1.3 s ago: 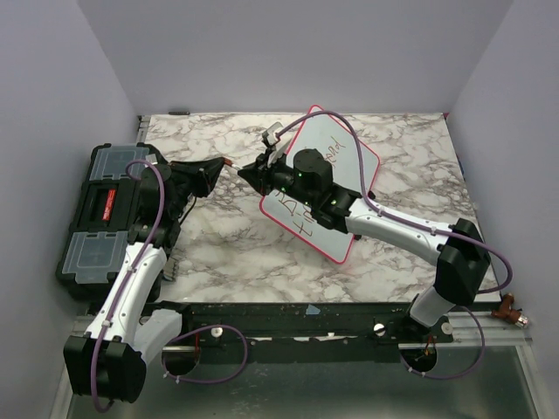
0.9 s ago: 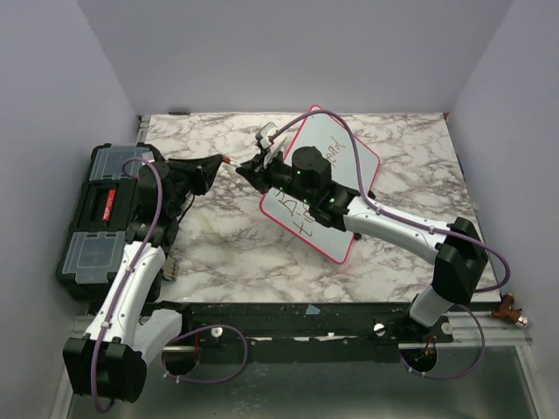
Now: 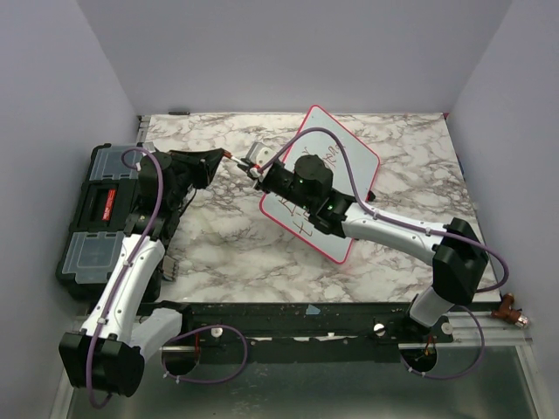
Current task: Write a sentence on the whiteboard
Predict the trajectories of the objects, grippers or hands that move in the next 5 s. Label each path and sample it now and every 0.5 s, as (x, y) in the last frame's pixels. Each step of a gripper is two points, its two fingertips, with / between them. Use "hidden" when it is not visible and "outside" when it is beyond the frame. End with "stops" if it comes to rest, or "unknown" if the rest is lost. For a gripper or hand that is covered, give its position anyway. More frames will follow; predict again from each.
white marker with red cap: (242, 163) (244, 162) (246, 165) (255, 175) (262, 184) (257, 191) (247, 197) (238, 220) (238, 250) (242, 258) (237, 259)
robot's left gripper: (224, 154)/(224, 151) (228, 152)/(228, 150) (231, 151)/(231, 149) (244, 159)/(244, 157) (249, 163)/(249, 161) (243, 168)/(243, 167) (225, 172)/(226, 170) (222, 191)/(224, 190) (230, 227)/(232, 226) (236, 238)/(238, 238) (235, 234)/(237, 233)
robot's right gripper: (237, 165)/(238, 162) (241, 165)/(242, 162) (242, 168)/(245, 164) (234, 198)/(249, 173) (247, 196)/(267, 169) (267, 196)/(290, 174) (282, 185)/(313, 169) (296, 181)/(329, 169) (301, 181)/(335, 172) stops

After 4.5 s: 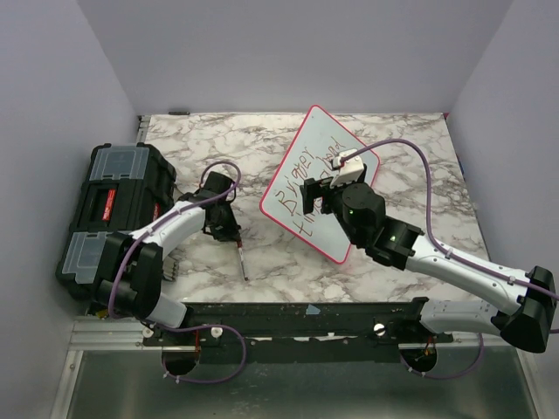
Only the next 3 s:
white marker with red cap: (242, 258) (237, 259) (231, 259) stops
robot's left gripper: (236, 239)/(238, 238) (235, 234)/(237, 233) (221, 231)/(248, 222) (204, 205)/(234, 198) (176, 194)/(211, 189) (177, 196)/(213, 199) (178, 195)/(213, 195)
robot's right gripper: (302, 184)/(336, 175) (304, 182)/(338, 173) (306, 180)/(340, 172) (319, 164)/(351, 160) (337, 156)/(368, 156) (350, 155)/(380, 157) (356, 157)/(386, 161)

